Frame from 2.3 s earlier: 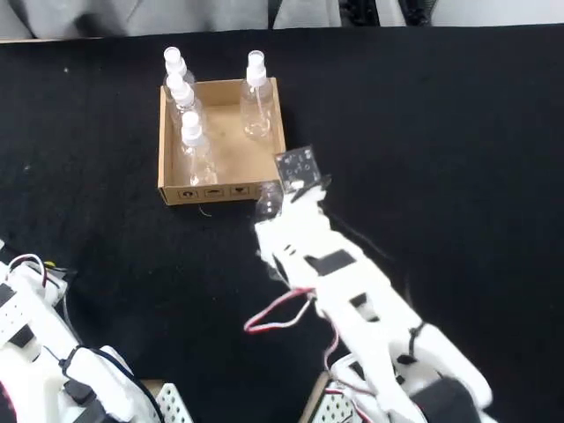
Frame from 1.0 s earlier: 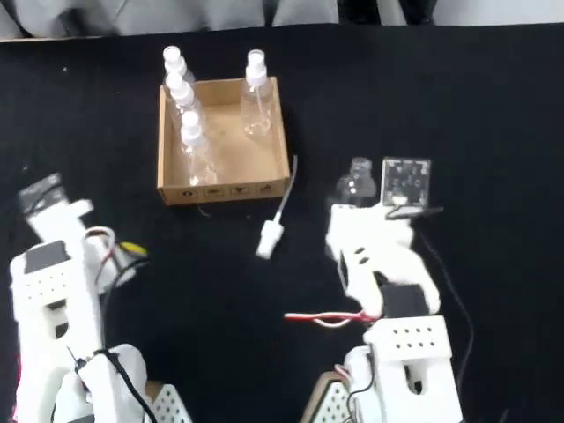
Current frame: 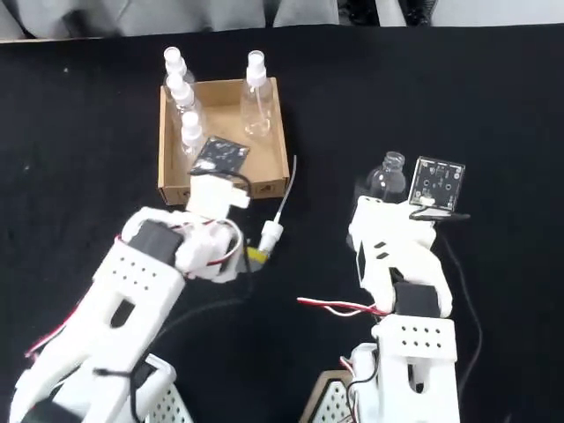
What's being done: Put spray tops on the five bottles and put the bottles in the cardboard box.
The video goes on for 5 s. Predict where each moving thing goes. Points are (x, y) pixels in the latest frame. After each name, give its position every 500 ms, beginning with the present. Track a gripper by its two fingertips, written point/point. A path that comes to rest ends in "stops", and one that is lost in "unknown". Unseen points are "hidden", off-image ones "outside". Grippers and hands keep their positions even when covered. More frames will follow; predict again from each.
white spray top with tube: (277, 219) hidden hidden hidden hidden hidden hidden (282, 204) (277, 194) (264, 183) (223, 166)
left gripper: (245, 251)/(269, 261) (267, 243)/(295, 252) (267, 231)/(298, 240) (265, 228)/(291, 236) (265, 228)/(286, 235) (265, 228)/(281, 234) (267, 232)/(282, 237) (268, 227)/(283, 232) (269, 218)/(285, 221) (260, 205)/(278, 206) (222, 182)/(244, 179)

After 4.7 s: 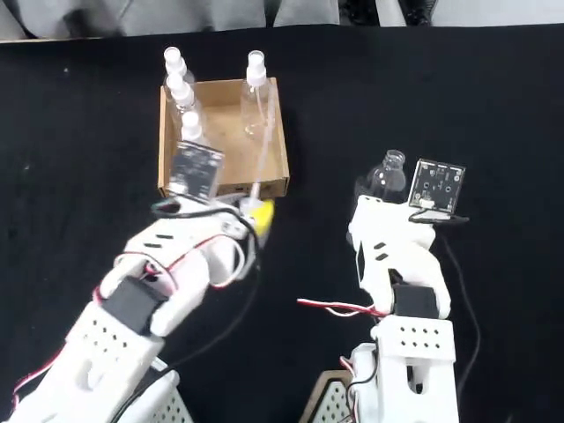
white spray top with tube: (256, 178) (200, 158) (177, 163) (157, 174) (159, 201) (152, 213) (167, 213) (175, 210) stops
left gripper: (254, 199)/(272, 199) (201, 170)/(225, 166) (184, 174)/(203, 167) (168, 182)/(183, 174) (166, 203)/(179, 194) (155, 215)/(169, 203) (153, 215)/(175, 192) (141, 214)/(161, 194) (121, 217)/(130, 213) (122, 218)/(132, 216) (129, 222)/(140, 222)

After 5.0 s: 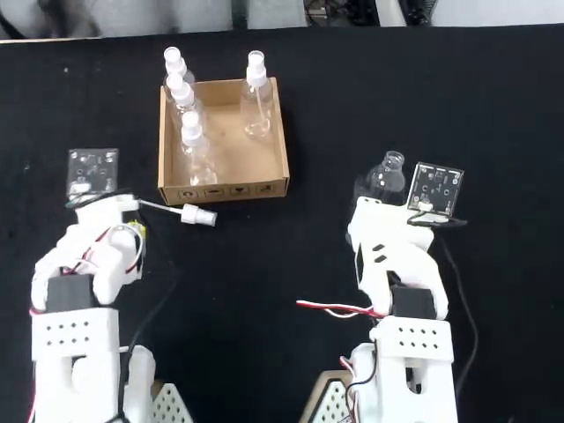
white spray top with tube: (175, 210) (175, 210) (175, 210) (175, 210) (175, 210) (175, 210) (175, 210) (170, 220) (167, 226) hidden hidden
left gripper: (129, 222)/(140, 222) (148, 233)/(161, 234) (168, 231)/(182, 240) (183, 220)/(195, 236) (199, 218)/(218, 243) (203, 204)/(223, 231) (193, 200)/(214, 227) (190, 199)/(211, 228) (188, 202)/(207, 232) (187, 210)/(203, 236) (186, 219)/(201, 239)

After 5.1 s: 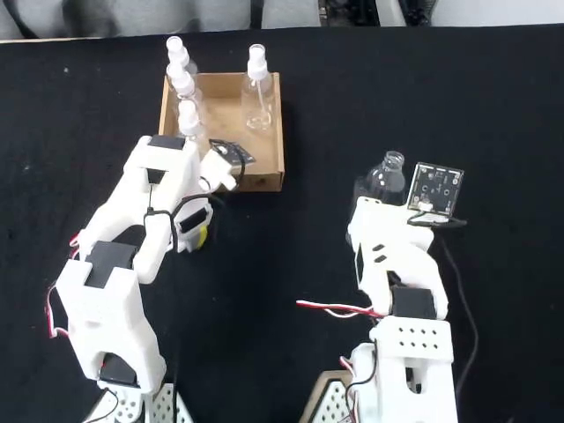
clear plastic bottle: (383, 190) (383, 190) (383, 190) (383, 190) (383, 190) (383, 190) (383, 190) (383, 190) (358, 199) (332, 208) (309, 217)
white spray top with tube: hidden (169, 251) (172, 261) (170, 266) (171, 262) (175, 242) (175, 189) stops
left gripper: (186, 220)/(201, 240) (187, 236)/(202, 249) (186, 236)/(203, 245) (184, 228)/(202, 235) (180, 216)/(199, 219) (175, 196)/(196, 197) (168, 154)/(189, 152) (164, 148)/(184, 143) (165, 153)/(185, 147) (166, 159)/(186, 152) (162, 162)/(182, 153)
right gripper: (359, 179)/(405, 189) (359, 179)/(405, 189) (359, 179)/(405, 189) (359, 179)/(405, 189) (359, 179)/(405, 189) (359, 179)/(405, 189) (359, 179)/(405, 189) (359, 179)/(405, 189) (333, 192)/(378, 195) (308, 206)/(351, 200) (284, 220)/(326, 205)

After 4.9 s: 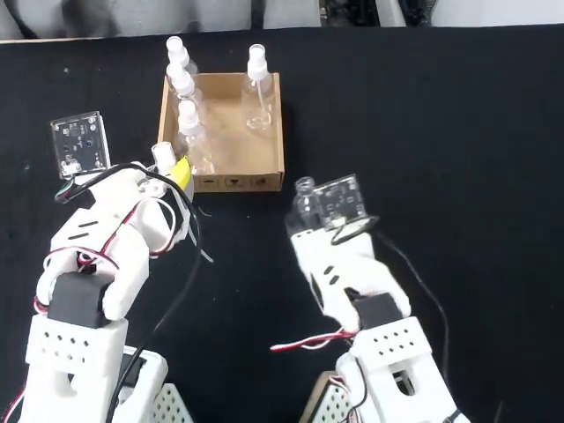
clear plastic bottle: (312, 215) (295, 227) (279, 238) (265, 248) (260, 254) (260, 254) (259, 252) stops
white spray top with tube: (177, 190) (163, 184) (148, 178) (142, 174) (149, 174) (150, 171) (143, 170) (150, 177) (158, 184) (165, 188) (173, 187)
left gripper: (167, 163)/(187, 155) (145, 158)/(164, 147) (124, 153)/(141, 139) (113, 150)/(129, 134) (119, 150)/(135, 134) (119, 148)/(135, 132) (108, 149)/(127, 133) (117, 155)/(138, 142) (127, 162)/(149, 150) (136, 166)/(158, 154) (143, 163)/(165, 152)
right gripper: (287, 217)/(330, 204) (270, 231)/(310, 212) (253, 245)/(291, 221) (240, 257)/(274, 228) (236, 262)/(267, 229) (236, 263)/(266, 229) (235, 260)/(264, 225) (234, 258)/(264, 223) stops

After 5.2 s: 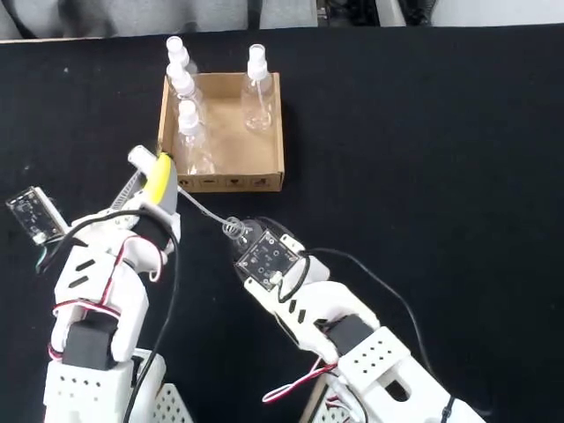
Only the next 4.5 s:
clear plastic bottle: (258, 249) (258, 249) (258, 249) (258, 249) (258, 249) (263, 242) (266, 237) (267, 237) (267, 236) (271, 230)
white spray top with tube: (176, 186) (199, 196) (206, 205) (218, 218) (230, 226) (240, 221) (243, 216) (244, 215) (244, 214) (248, 207)
left gripper: (146, 162)/(168, 152) (174, 173)/(197, 163) (182, 178)/(209, 167) (197, 186)/(226, 176) (212, 189)/(241, 183) (193, 179)/(221, 170) (183, 174)/(211, 164) (194, 178)/(222, 169) (205, 182)/(233, 175) (204, 182)/(232, 174)
right gripper: (233, 255)/(263, 220) (233, 255)/(263, 220) (233, 255)/(263, 220) (233, 255)/(263, 220) (233, 255)/(263, 220) (237, 246)/(268, 213) (240, 239)/(271, 207) (240, 239)/(271, 207) (240, 238)/(271, 206) (241, 231)/(276, 198)

